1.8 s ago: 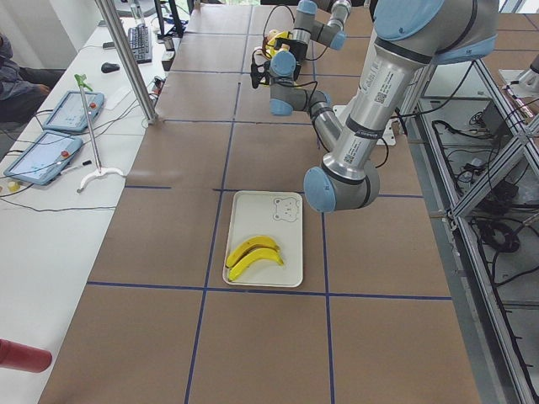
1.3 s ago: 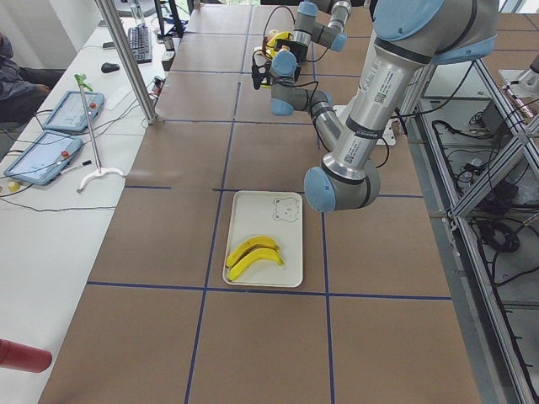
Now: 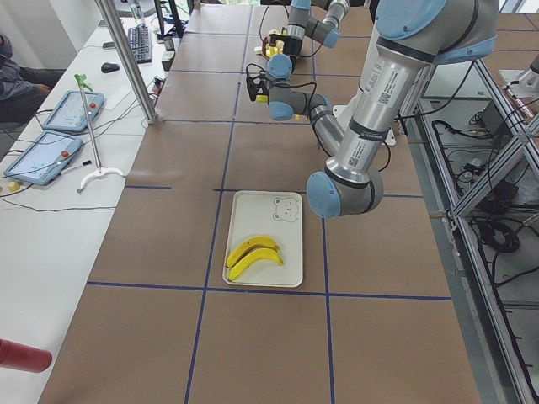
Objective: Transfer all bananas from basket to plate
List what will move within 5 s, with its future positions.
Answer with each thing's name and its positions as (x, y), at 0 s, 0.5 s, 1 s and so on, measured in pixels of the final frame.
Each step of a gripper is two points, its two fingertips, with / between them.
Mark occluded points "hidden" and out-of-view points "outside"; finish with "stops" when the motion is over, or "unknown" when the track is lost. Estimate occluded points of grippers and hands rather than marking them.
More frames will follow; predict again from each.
yellow banana: (280, 103) (274, 126) (268, 149) (265, 177) (261, 205) (258, 222) (256, 230) stops
robot's left gripper: (270, 104)/(268, 96) (259, 126)/(256, 120) (258, 155)/(254, 149) (252, 187)/(247, 181) (249, 218)/(244, 212) (246, 233)/(241, 227) (245, 237)/(237, 227) (246, 226)/(234, 208) (246, 216)/(234, 196) stops
robot's right gripper: (288, 85)/(285, 87) (281, 70)/(280, 70) (276, 62)/(274, 60) (274, 50)/(271, 46) (275, 42)/(272, 38) (276, 41)/(273, 36) (276, 39)/(272, 35) (280, 34)/(275, 29) (290, 31)/(285, 25) (292, 35)/(287, 28) (293, 40)/(288, 33)

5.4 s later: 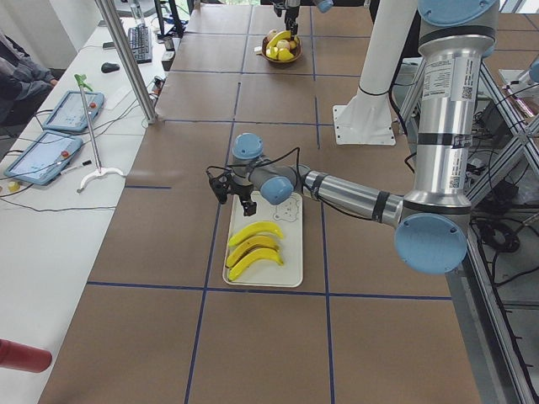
yellow banana: (280, 37) (280, 38) (279, 39) (276, 35) (271, 26) (264, 27) (258, 37) (254, 59) (257, 74) hidden hidden
robot's left gripper: (246, 215)/(234, 195) (246, 215)/(234, 195) (246, 216)/(235, 196) (248, 217)/(236, 197) (246, 213)/(235, 193) (244, 194)/(233, 174) (244, 155)/(233, 136) (249, 128)/(240, 108) (259, 111)/(250, 92) (256, 99)/(244, 81) (259, 98)/(247, 81)
robot's right gripper: (293, 42)/(288, 36) (292, 43)/(289, 38) (291, 43)/(289, 39) (289, 38)/(287, 35) (282, 29)/(280, 26) (276, 29)/(273, 26) (269, 39)/(267, 37) (268, 65)/(267, 63) (271, 79)/(270, 78) (276, 88)/(276, 87) (281, 92)/(280, 91)

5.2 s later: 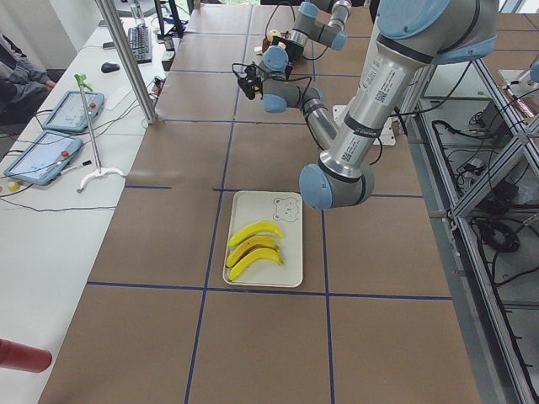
yellow banana: hidden hidden hidden hidden hidden hidden hidden (258, 182) (255, 205) (256, 213) (257, 220)
robot's left gripper: (261, 98)/(249, 81) (262, 97)/(251, 82) (258, 94)/(253, 87) (258, 94)/(253, 87) (258, 100)/(253, 93) (254, 118)/(250, 111) (253, 152)/(248, 146) (246, 192)/(241, 186) (244, 216)/(239, 209) (250, 226)/(242, 215) (251, 229)/(242, 209)
robot's right gripper: (281, 92)/(280, 92) (281, 92)/(280, 92) (281, 92)/(280, 92) (280, 91)/(279, 91) (279, 86)/(278, 85) (275, 74)/(276, 71) (275, 63)/(274, 55) (275, 45)/(271, 36) (275, 31)/(269, 23) (275, 30)/(269, 21) (275, 23)/(269, 15)

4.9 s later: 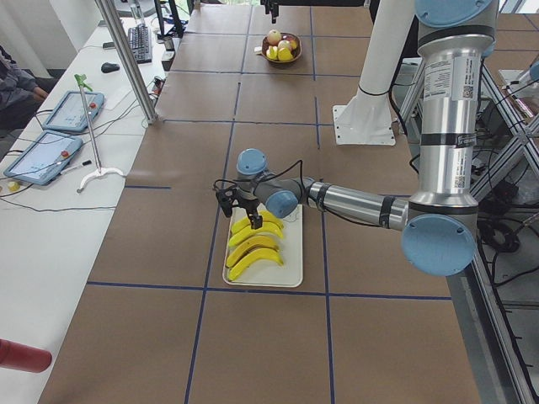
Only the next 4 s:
robot's left gripper: (253, 228)/(243, 208) (243, 247)/(243, 222) (245, 277)/(254, 249) (255, 285)/(261, 256) (257, 289)/(263, 260) (264, 299)/(269, 269) stops
robot's right gripper: (275, 26)/(269, 17) (277, 13)/(270, 5) (281, 4)/outside (287, 1)/outside outside stops

